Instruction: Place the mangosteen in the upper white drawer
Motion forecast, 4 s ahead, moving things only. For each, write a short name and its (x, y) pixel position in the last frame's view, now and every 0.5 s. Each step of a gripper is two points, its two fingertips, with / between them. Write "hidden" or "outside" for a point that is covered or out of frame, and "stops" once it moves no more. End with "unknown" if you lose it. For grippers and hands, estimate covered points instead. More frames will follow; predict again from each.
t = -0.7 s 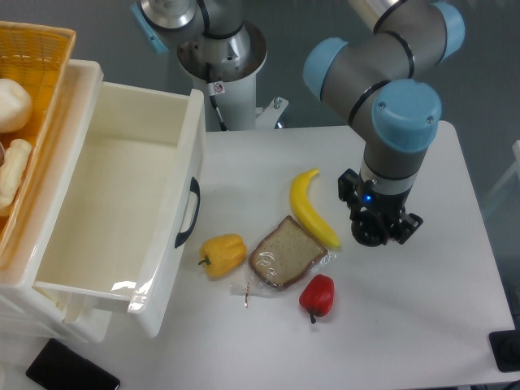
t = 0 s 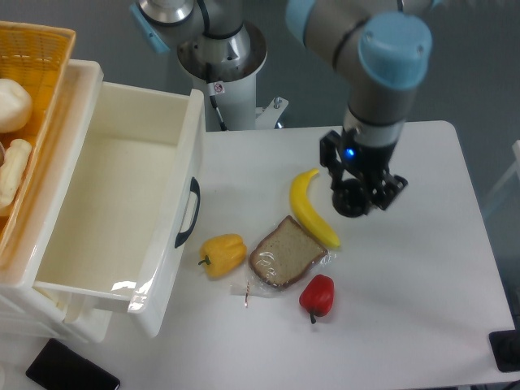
dark round mangosteen: (351, 198) (258, 184) (166, 169) (127, 179) (114, 196) (111, 211) (112, 224) (114, 219) (116, 214)
gripper: (357, 205)/(353, 202) (269, 168)/(266, 166) (161, 169)/(158, 165) (132, 178)/(130, 174) (116, 203)/(112, 194) (121, 218)/(108, 180) (122, 215)/(105, 171) (161, 197)/(126, 156) (298, 204)/(250, 173)

